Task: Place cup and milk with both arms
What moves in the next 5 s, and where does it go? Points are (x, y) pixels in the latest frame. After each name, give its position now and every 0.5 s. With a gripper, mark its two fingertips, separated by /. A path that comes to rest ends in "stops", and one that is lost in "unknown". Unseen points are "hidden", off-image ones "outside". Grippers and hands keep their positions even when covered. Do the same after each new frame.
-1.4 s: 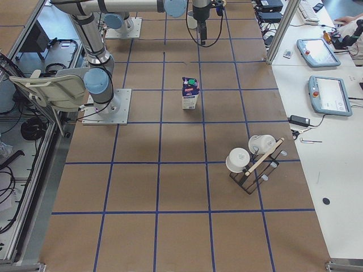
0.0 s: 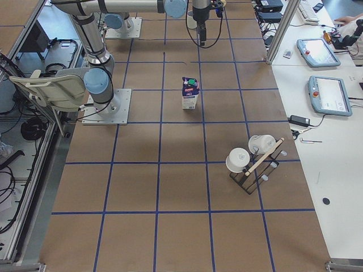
purple and white milk carton: (190, 93) (190, 93) (190, 93) (190, 93) (190, 93) (188, 94) (193, 90) (198, 85) (203, 78) (207, 71) (212, 65)
white cup: (192, 20) hidden hidden hidden (193, 20) (195, 17) (204, 27) (210, 37) (212, 45) (214, 54) (214, 56)
left gripper: (202, 46)/(202, 42) (201, 57)/(201, 54) (199, 68)/(199, 65) (196, 79)/(196, 75) (191, 87)/(191, 83) (187, 88)/(187, 83) (190, 82)/(191, 78) (196, 76)/(196, 72) (201, 69)/(201, 65) (206, 62)/(206, 58) (210, 55)/(210, 52)
right gripper: outside outside outside outside (193, 18)/(194, 15) (195, 16)/(196, 13) (205, 25)/(205, 23) (212, 35)/(212, 32) (214, 42)/(215, 40) (217, 50)/(217, 47) (216, 52)/(217, 49)

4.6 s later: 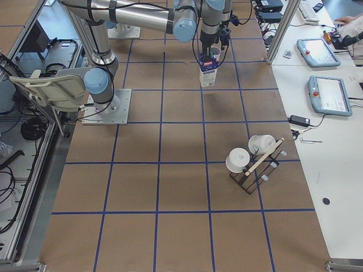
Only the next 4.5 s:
purple and white milk carton: (208, 70) (213, 64) (216, 59) (215, 59) (214, 60) (213, 60) stops
left gripper: (206, 61)/(206, 57) (211, 54)/(211, 51) (214, 50)/(214, 47) (213, 50)/(213, 47) (212, 51)/(212, 47) (215, 50)/(216, 46) (219, 49)/(220, 45) (221, 47)/(222, 43) (212, 44)/(212, 41) (202, 42)/(202, 38)

